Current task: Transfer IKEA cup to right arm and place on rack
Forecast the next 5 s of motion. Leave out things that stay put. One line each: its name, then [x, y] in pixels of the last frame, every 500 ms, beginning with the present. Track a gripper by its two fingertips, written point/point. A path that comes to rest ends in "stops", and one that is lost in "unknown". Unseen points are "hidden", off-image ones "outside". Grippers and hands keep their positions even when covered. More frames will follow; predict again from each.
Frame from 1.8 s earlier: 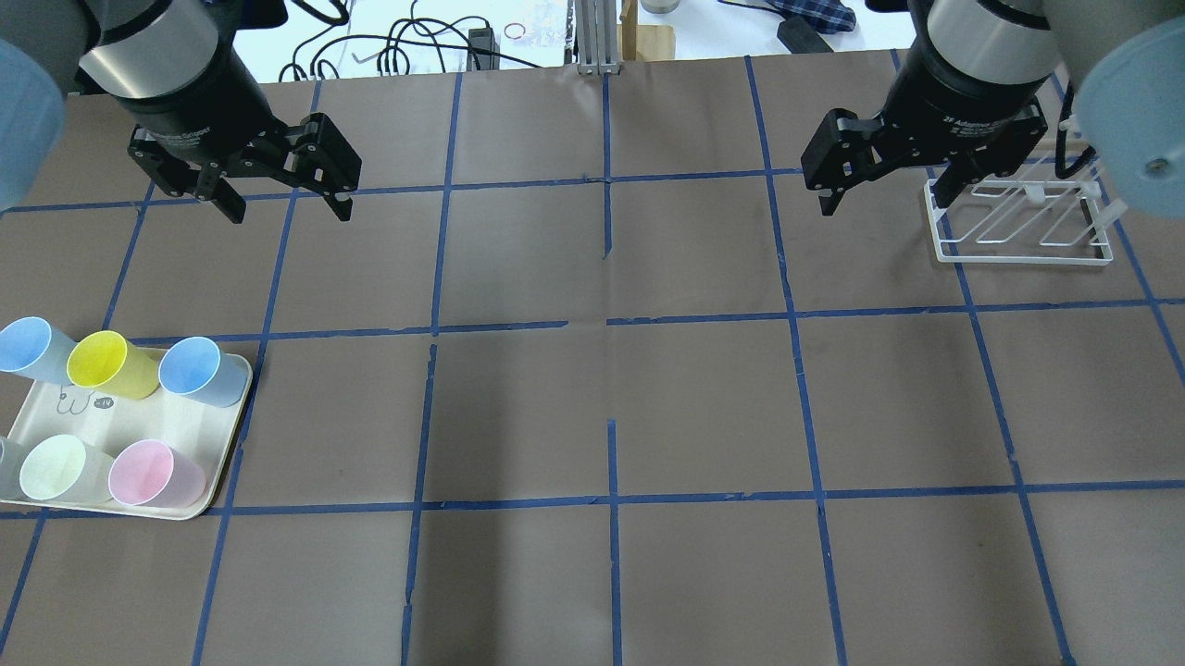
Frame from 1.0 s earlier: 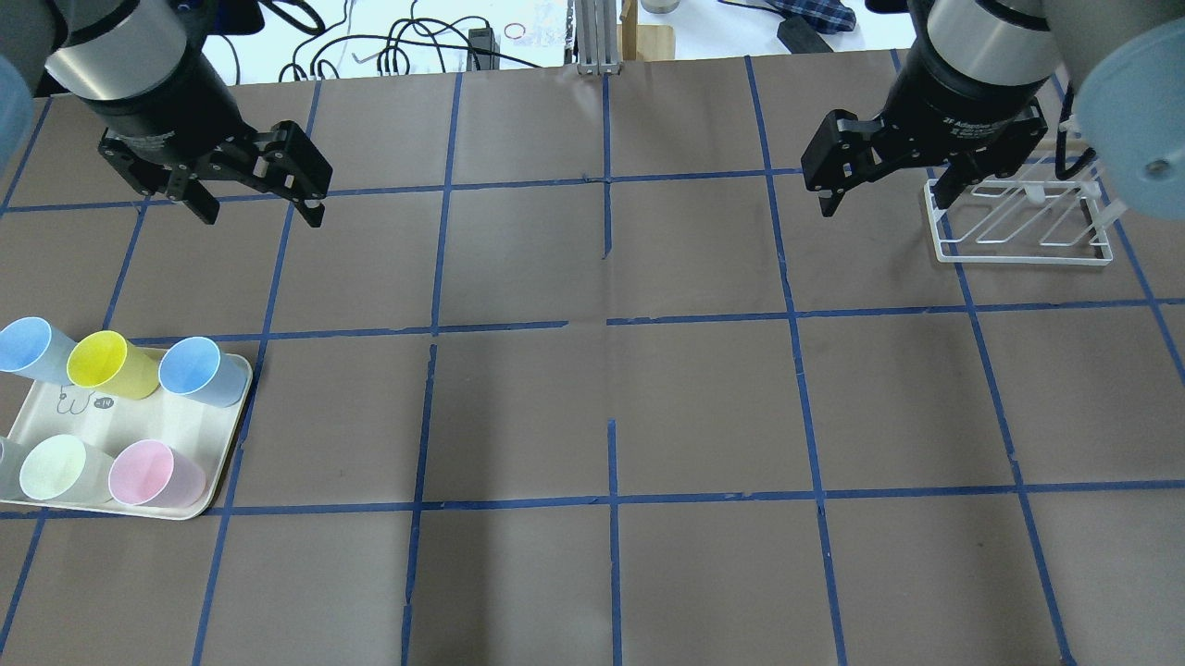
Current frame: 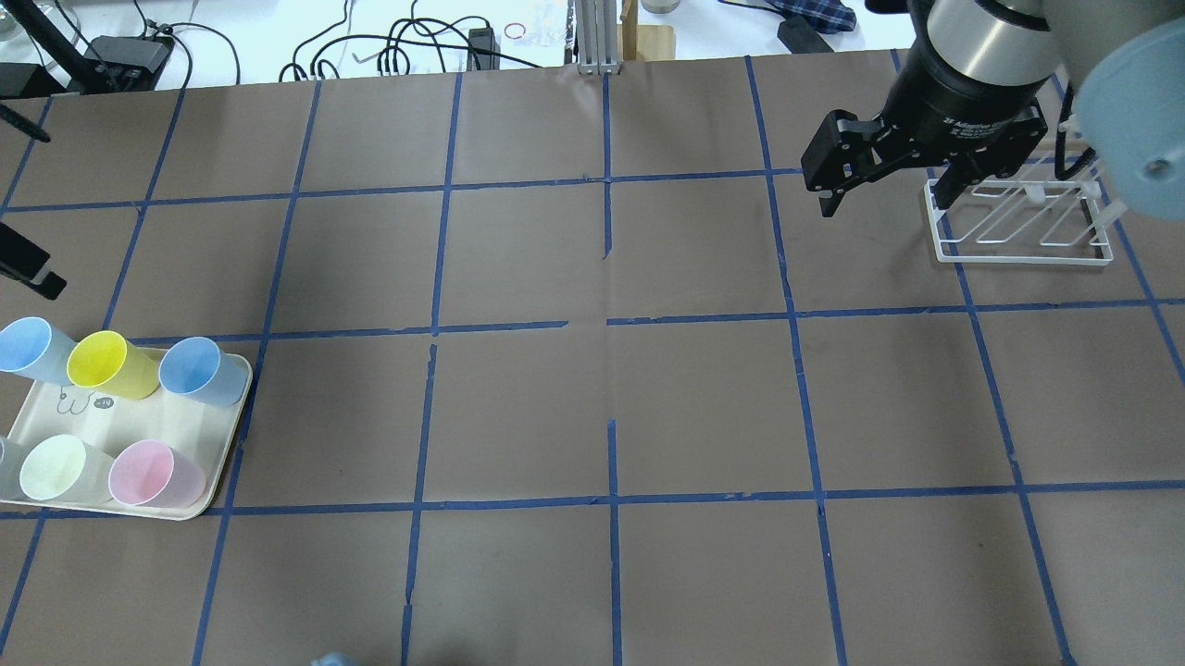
pale grey plastic cup: [2, 468] [2, 468] [2, 468] [2, 468] [2, 468] [2, 468] [2, 468] hidden hidden [33, 324] [261, 245]
robot's left gripper: outside/[56, 291] outside outside outside outside outside outside outside outside outside [237, 246]/[237, 246]
robot's right gripper: [830, 206]/[934, 201] [830, 207]/[934, 202] [830, 209]/[934, 203] [830, 210]/[933, 204] [829, 211]/[933, 205] [829, 211]/[933, 205] [829, 210]/[933, 205] [832, 202]/[935, 199] [842, 174]/[941, 185] [854, 147]/[939, 184] [880, 110]/[938, 180]

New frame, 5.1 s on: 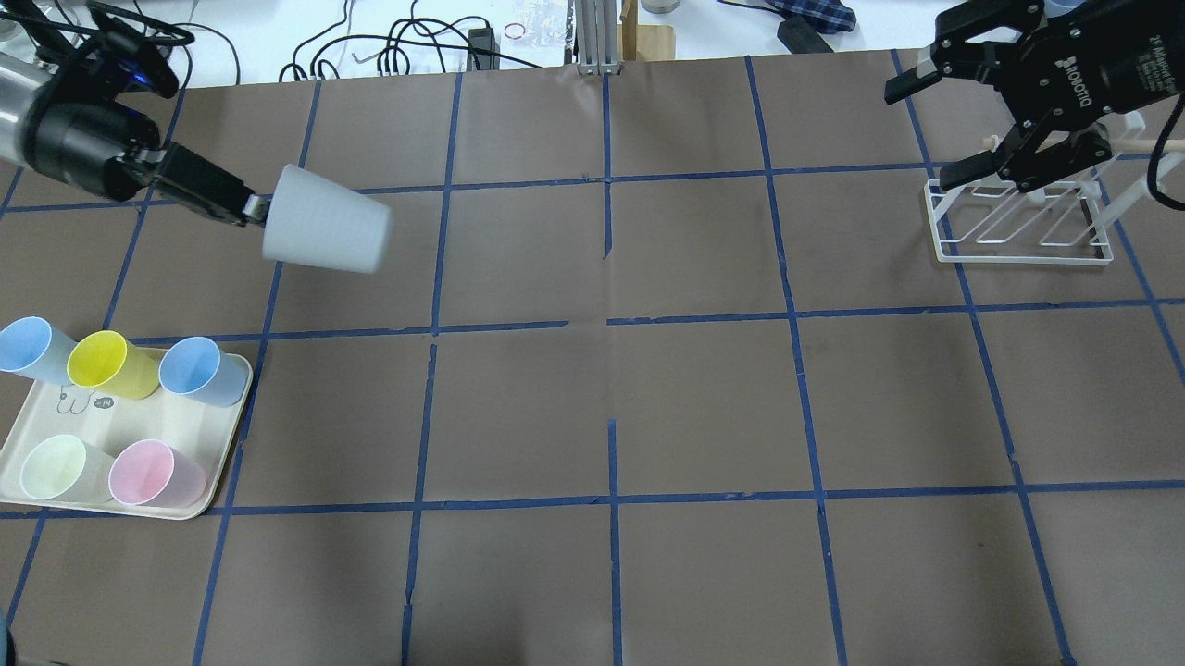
pale grey plastic cup: [326, 222] [549, 214] [673, 192] [734, 162] [757, 144] stops
robot's left gripper: [296, 231]/[296, 230] [533, 223]/[533, 222] [660, 230]/[660, 229] [717, 193]/[717, 192] [723, 178]/[723, 177] [725, 175]/[725, 174] [725, 174]/[726, 173] [725, 174]/[726, 173] [725, 175]/[726, 174] [726, 176]/[726, 174] [720, 180]/[722, 159]
robot's right gripper: [885, 99]/[936, 177] [872, 65]/[898, 169] [867, 18]/[877, 134] [854, 45]/[861, 150] [845, 61]/[852, 164] [819, 53]/[826, 158] [784, 59]/[795, 163] [771, 64]/[784, 166] [766, 74]/[777, 159] stops

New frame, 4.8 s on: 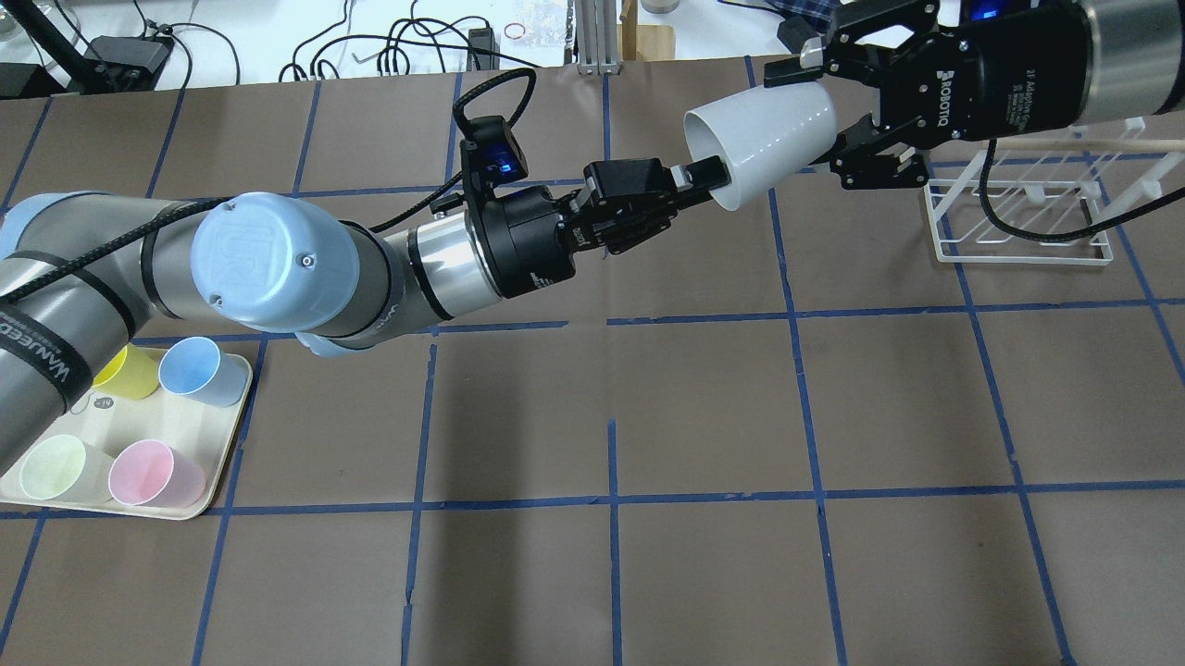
pale grey plastic cup: [761, 142] [763, 139] [784, 166] [846, 201] [917, 230] [983, 203] [1036, 182] [1069, 168] [1059, 171] [1047, 173] [1024, 197]
robot's left gripper: [724, 178]/[726, 167] [671, 196]/[669, 141] [556, 221]/[548, 161] [509, 261]/[523, 210] [399, 287]/[451, 270] [295, 210]/[376, 217] [257, 195]/[355, 198] [273, 211]/[366, 207] [258, 195]/[354, 190] [234, 195]/[334, 191] [238, 196]/[336, 192]
robot's right gripper: [763, 80]/[773, 152] [769, 72]/[778, 145] [779, 98]/[796, 159] [822, 183]/[857, 217] [896, 194]/[944, 209] [956, 182]/[1011, 184] [1018, 148]/[1078, 145] [1045, 142]/[1105, 139] [1035, 144]/[1093, 142] [1024, 146]/[1080, 145] [1011, 145]/[1086, 143]

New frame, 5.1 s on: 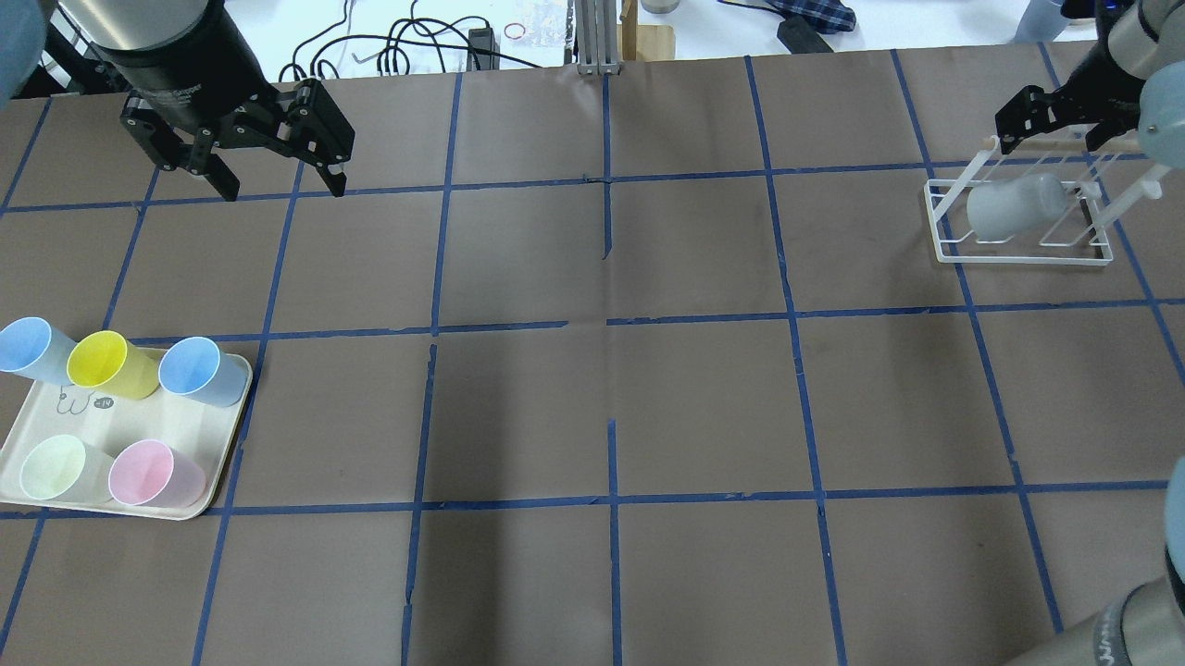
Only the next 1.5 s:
robot's right gripper: [1010, 143]/[1089, 141] [1007, 129]/[1091, 125] [937, 123]/[1025, 114] [843, 153]/[940, 146]

